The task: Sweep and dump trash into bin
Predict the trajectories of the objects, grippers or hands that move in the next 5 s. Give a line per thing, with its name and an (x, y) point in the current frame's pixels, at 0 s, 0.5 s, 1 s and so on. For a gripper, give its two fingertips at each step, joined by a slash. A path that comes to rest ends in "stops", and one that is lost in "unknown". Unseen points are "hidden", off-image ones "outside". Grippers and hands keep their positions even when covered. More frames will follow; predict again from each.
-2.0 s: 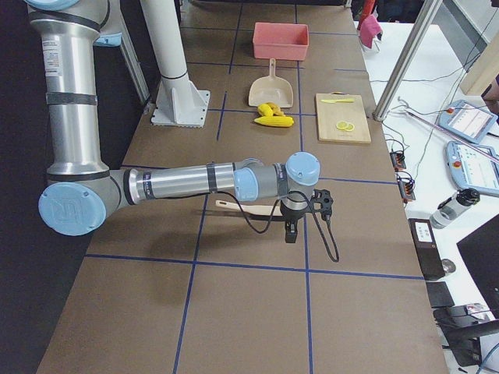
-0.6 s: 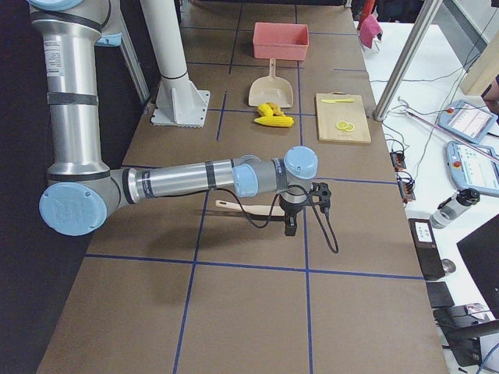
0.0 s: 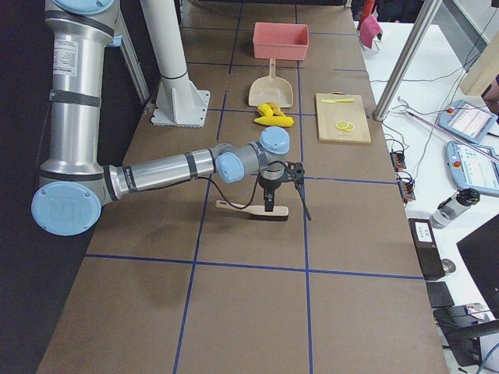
beige hand brush with black bristles: (256, 211) (256, 211) (256, 211) (256, 211) (263, 189) (274, 153) (274, 139) (273, 130) (270, 132) (267, 133) (265, 134)
robot's left gripper: outside/(287, 3) outside/(287, 4) (291, 1)/(287, 7) (294, 4)/(289, 9) (297, 24)/(288, 28) (291, 51)/(278, 54) (281, 65)/(266, 67) (278, 68)/(263, 69) (277, 70)/(262, 71) (277, 73)/(263, 73) (273, 76)/(266, 75)
robot's right gripper: (268, 189)/(268, 210) (247, 193)/(247, 212) (235, 198)/(233, 217) (231, 203)/(230, 210) (236, 183)/(236, 189) (246, 156)/(247, 161) (251, 138)/(252, 143) (250, 131)/(250, 136) (245, 131)/(246, 135) stops

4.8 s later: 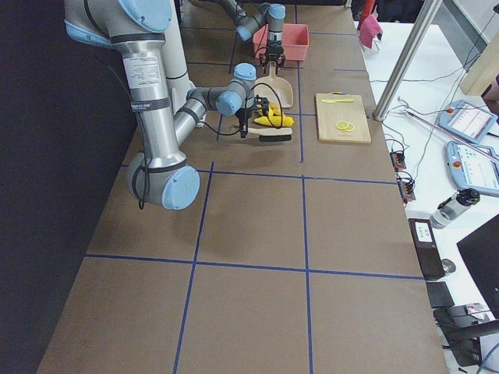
beige hand brush with black bristles: (265, 134) (264, 135) (264, 136) (263, 134) (262, 130) (261, 126) (262, 121) (264, 117) (267, 115) (270, 112) (278, 112)
beige dustpan: (271, 88) (273, 88) (275, 88) (277, 89) (278, 90) (279, 92) (275, 96) (273, 99) (273, 101) stops
yellow corn cob: (274, 121) (274, 121) (274, 121) (275, 121) (275, 120) (275, 120) (276, 118) (276, 115) (276, 111) (277, 108) (280, 108)
tan toy ginger root: (275, 109) (275, 109) (275, 109) (275, 109) (275, 109) (275, 109) (278, 108) (279, 105) (278, 103) stops
robot's left gripper: (276, 75)/(263, 74) (273, 76)/(267, 76) (274, 76)/(269, 76) (276, 75)/(271, 75) (277, 75)/(272, 76) (278, 77)/(273, 77) (275, 83)/(269, 83) (271, 87)/(266, 87) stops
robot's right gripper: (242, 133)/(243, 137) (242, 133)/(243, 137) (244, 133)/(245, 137) (241, 132)/(241, 136) (238, 127)/(237, 131) (239, 123)/(238, 127) (241, 117)/(240, 121) (241, 113)/(240, 117) (242, 110)/(241, 114) (247, 105)/(247, 109) (256, 103)/(255, 108)

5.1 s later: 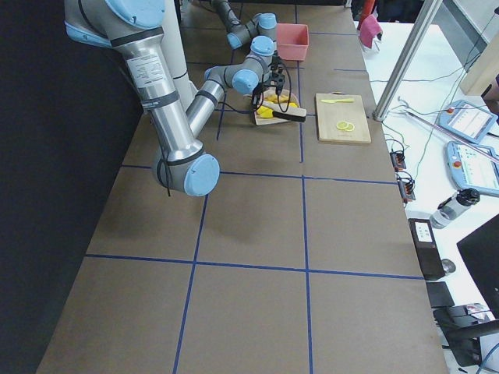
beige hand brush with black bristles: (279, 111) (283, 116) (286, 123) (289, 132) (290, 137) (290, 142) (291, 146) (291, 148) (291, 150) (295, 152) (300, 156)
beige dustpan: (275, 103) (280, 97) (289, 82) (300, 59) (299, 38) (297, 18) (297, 5) (297, 4) (298, 2) (294, 15) (287, 38)
yellow corn cob: (281, 108) (286, 103) (293, 88) (303, 66) (302, 45) (301, 24) (299, 11) hidden hidden hidden hidden
yellow toy potato: (265, 111) (270, 104) (279, 87) (290, 64) (289, 43) (288, 23) (285, 14) (280, 25) (275, 36) (273, 41) (273, 41)
tan toy ginger root: (278, 99) (281, 95) (287, 80) (296, 57) (297, 36) (297, 15) (296, 8) (293, 23) (290, 39) (289, 45) (289, 45)
robot's left gripper: (273, 87)/(268, 88) (274, 83)/(269, 84) (282, 66)/(276, 67) (291, 30)/(287, 31) (291, 1)/(286, 2) outside outside outside outside outside (300, 0)/(294, 1)
robot's right gripper: (256, 104)/(255, 108) (259, 109)/(257, 113) (263, 117)/(261, 121) (265, 131)/(264, 136) (266, 135)/(265, 140) (266, 138)/(265, 143) (266, 140)/(265, 144) (267, 143)/(266, 147) (267, 144)/(266, 149) (268, 144)/(267, 148) (272, 144)/(271, 149)

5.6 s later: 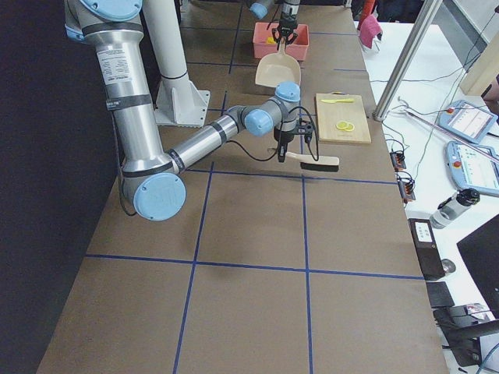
beige hand brush with black bristles: (307, 161) (309, 162) (309, 161) (309, 161) (299, 171) (284, 187) (268, 203) (260, 212) (258, 216) stops
beige dustpan: (278, 67) (276, 84) (274, 89) (272, 91) stops
robot's left gripper: (282, 53)/(277, 52) (279, 71)/(273, 71) (274, 76)/(269, 75) (275, 76)/(270, 76) (277, 75)/(270, 75) (292, 52)/(277, 53) (298, 28)/(284, 32) (293, 16)/(286, 23) (288, 11)/(285, 18) (288, 10)/(285, 17) outside/(286, 7)
robot's right gripper: (282, 156)/(281, 161) (283, 158)/(283, 163) (283, 157)/(283, 162) (283, 157)/(283, 161) (281, 159)/(281, 164) (259, 181)/(259, 185) (240, 200)/(239, 205) (235, 207)/(234, 212) (234, 210)/(233, 215) (233, 209)/(232, 219) (248, 199)/(243, 221)

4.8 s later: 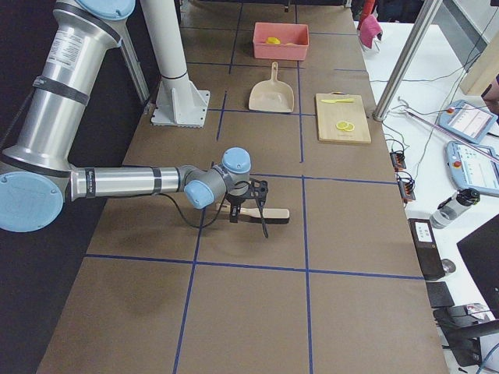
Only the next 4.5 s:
robot's left gripper: (288, 6)/(285, 13) outside/(286, 0) outside stops
robot's right gripper: (240, 202)/(237, 219) (256, 205)/(251, 228) (264, 218)/(261, 243) (273, 226)/(271, 252) stops

